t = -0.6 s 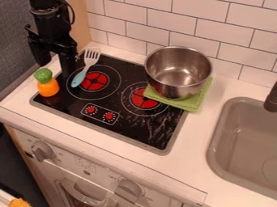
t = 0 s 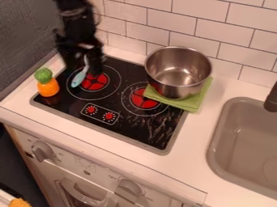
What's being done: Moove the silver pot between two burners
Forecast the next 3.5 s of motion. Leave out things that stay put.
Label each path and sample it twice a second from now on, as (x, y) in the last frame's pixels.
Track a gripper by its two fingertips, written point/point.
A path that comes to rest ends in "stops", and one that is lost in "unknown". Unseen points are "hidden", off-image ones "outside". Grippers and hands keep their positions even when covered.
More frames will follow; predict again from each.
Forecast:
silver pot: (178, 72) (178, 72) (178, 72) (178, 72) (178, 65) (163, 63) (138, 65) (119, 67)
black robot gripper: (71, 68)/(96, 76) (93, 71)/(115, 77) (114, 73)/(134, 77) (136, 76)/(152, 78) (141, 64)/(150, 66) (129, 60)/(134, 62) (107, 63)/(112, 65) (90, 66)/(95, 67)

